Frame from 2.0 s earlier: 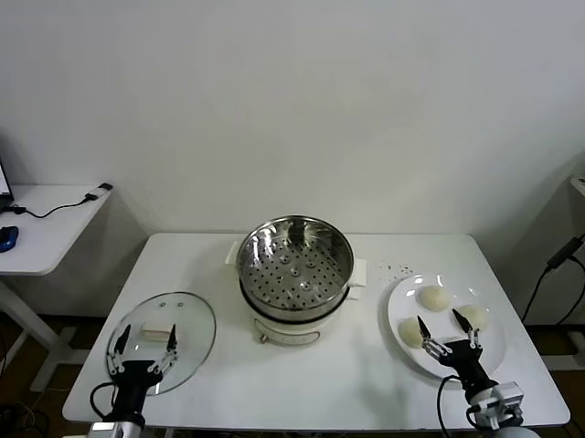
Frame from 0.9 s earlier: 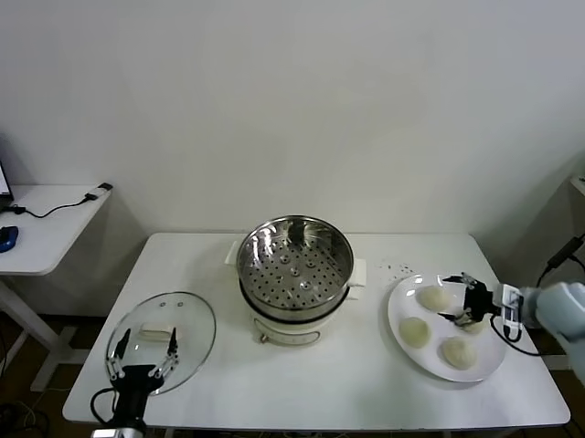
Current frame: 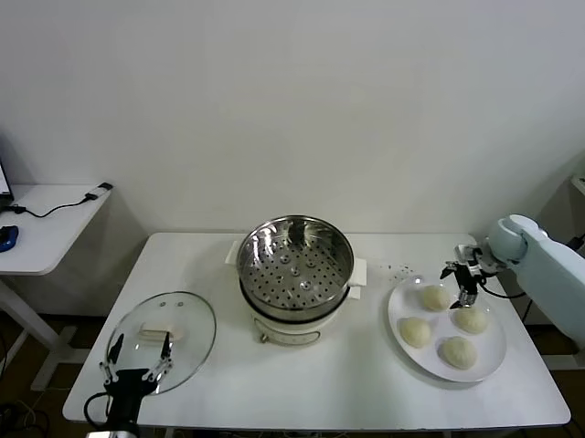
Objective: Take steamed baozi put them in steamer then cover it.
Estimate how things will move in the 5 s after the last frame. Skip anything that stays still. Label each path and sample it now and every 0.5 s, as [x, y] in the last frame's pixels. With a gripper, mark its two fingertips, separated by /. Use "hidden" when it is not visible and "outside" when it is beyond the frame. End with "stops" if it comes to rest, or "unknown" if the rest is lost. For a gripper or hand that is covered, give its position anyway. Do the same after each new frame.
white baozi: [434, 297] [433, 297] [432, 297] [421, 269] [373, 213] [309, 208] [290, 237] [294, 250] stops
robot's left gripper: [125, 333]/[168, 332] [125, 335]/[168, 333] [125, 340]/[168, 338] [125, 341]/[168, 340] [126, 341]/[169, 341] [124, 344]/[168, 344] [124, 345]/[168, 344] [126, 346]/[169, 344] [127, 345]/[170, 343] [131, 338]/[174, 338] [132, 342]/[176, 342]
robot's right gripper: [440, 282]/[448, 311] [431, 286]/[439, 314] [431, 287]/[438, 310] [411, 249]/[422, 271] [344, 194]/[366, 210] [282, 212]/[309, 218] [278, 242]/[305, 244] [279, 247]/[310, 250] [286, 232]/[319, 239] [344, 215]/[366, 242] [403, 267]/[415, 299]

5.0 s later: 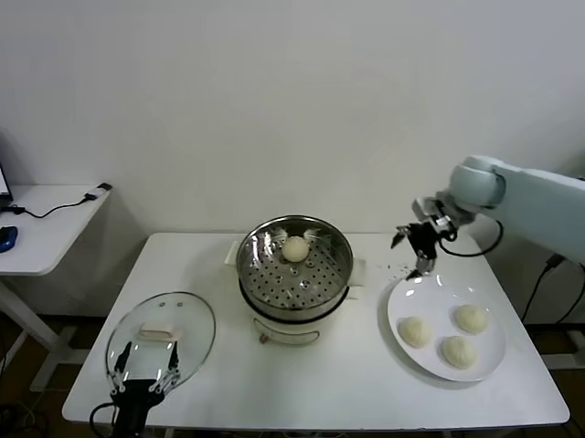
white baozi: [415, 331] [415, 331] [415, 331] [414, 330] [408, 280] [365, 273] [320, 269] [274, 265] [271, 269] stops
robot's right gripper: [402, 263]/[414, 295] [415, 305]/[425, 336] [413, 318]/[422, 348] [413, 317]/[420, 344] [402, 257]/[408, 283] [333, 203]/[338, 229] [278, 228]/[284, 253] [270, 258]/[277, 282] [270, 259]/[278, 287] [320, 235]/[331, 265] [397, 274]/[409, 307]

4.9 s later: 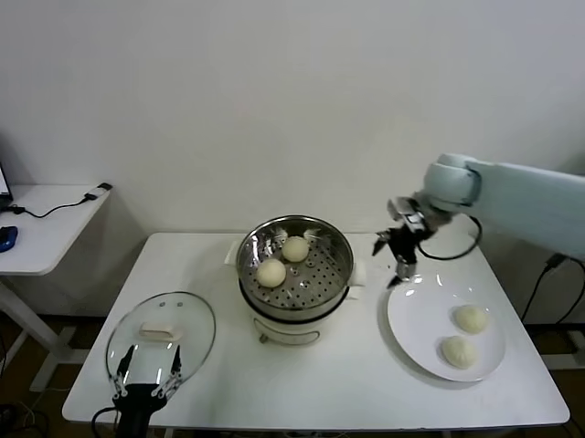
white baozi: [459, 352] [459, 352] [459, 352] [458, 351] [450, 332] [399, 247] [331, 240] [305, 272] [300, 290] stops
robot's left gripper: [135, 345]/[179, 345] [135, 347]/[178, 347] [134, 349]/[178, 349] [136, 351]/[179, 351] stops
robot's right gripper: [388, 266]/[401, 299] [434, 316]/[446, 350] [451, 331]/[462, 365] [453, 335]/[464, 364] [440, 313]/[452, 339] [382, 230]/[404, 249] [308, 230]/[336, 240] [289, 274]/[319, 277] [284, 292]/[318, 295] [287, 271]/[323, 277] [351, 230]/[378, 254]

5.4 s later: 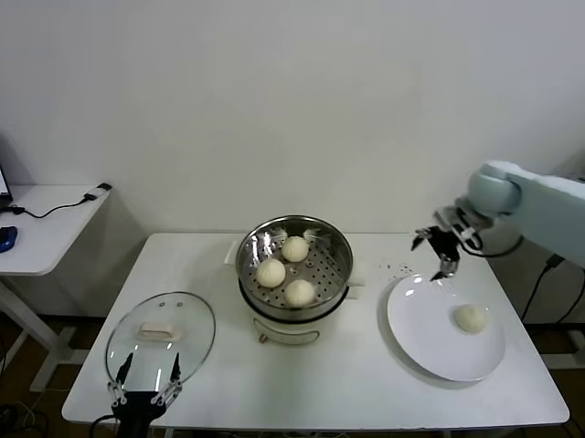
white baozi: [471, 318] [471, 318] [471, 318] [451, 293] [426, 262] [402, 230] [343, 223] [320, 248] [321, 263] stops
robot's right gripper: [422, 256]/[437, 287] [461, 291]/[470, 322] [471, 301]/[479, 331] [467, 306]/[474, 333] [457, 291]/[462, 316] [407, 223]/[411, 247] [338, 212]/[343, 236] [319, 242]/[325, 266] [323, 256]/[330, 279] [321, 250]/[329, 278] [322, 224]/[329, 254]

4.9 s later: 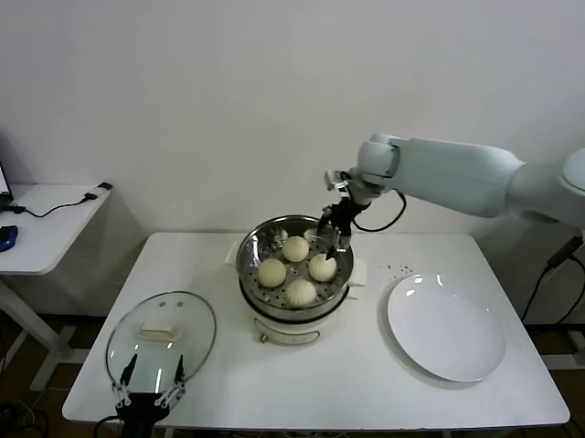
glass lid with white handle: [161, 343] [161, 343] [161, 343] [161, 343] [161, 343] [161, 343] [161, 342] [158, 336] [145, 323] [165, 303] [210, 281]
robot's left gripper: [139, 353]/[182, 354] [138, 347]/[182, 349] [129, 342]/[173, 345] [132, 328]/[166, 347] [145, 316]/[158, 339] [156, 307]/[162, 329] [157, 299]/[162, 318] [161, 302]/[163, 308] [152, 294]/[153, 296] [129, 264]/[131, 266] [173, 239]/[174, 241]
robot's right gripper: [322, 230]/[329, 260] [325, 204]/[320, 236] [356, 204]/[334, 228] [400, 235]/[374, 248] [430, 270]/[402, 278] [438, 283]/[409, 290] [440, 290]/[411, 297] [438, 294]/[408, 302] [442, 293]/[412, 302] [441, 290]/[412, 298] [437, 285]/[408, 294]

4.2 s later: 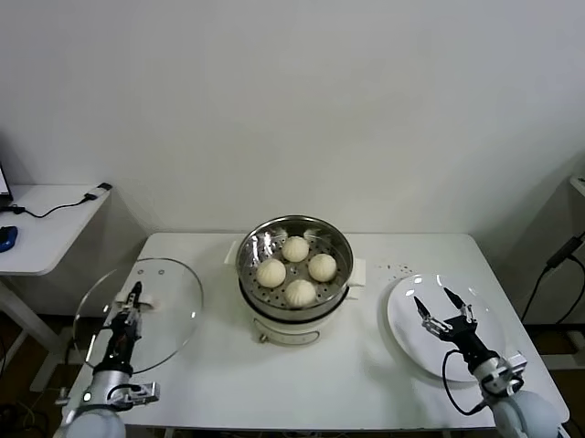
glass lid with white handle: [138, 316] [183, 294] [227, 273] [271, 256] [292, 259] stops
robot's left gripper: [141, 283]/[142, 285] [139, 252]/[140, 254] [202, 232]/[203, 235] [268, 218]/[268, 220] [291, 223]/[292, 225] [295, 224]/[295, 227] [296, 225]/[297, 227] [295, 228]/[295, 230] [295, 225]/[295, 232] [290, 220]/[293, 244] [264, 222]/[275, 250]
robot's right gripper: [442, 292]/[413, 301] [439, 287]/[409, 297] [439, 283]/[410, 292] [448, 285]/[418, 294] [451, 286]/[421, 295] [452, 286]/[422, 295] [452, 286]/[423, 296] [452, 287]/[422, 296] [453, 287]/[424, 296] [454, 286]/[424, 295] [458, 286]/[428, 295]

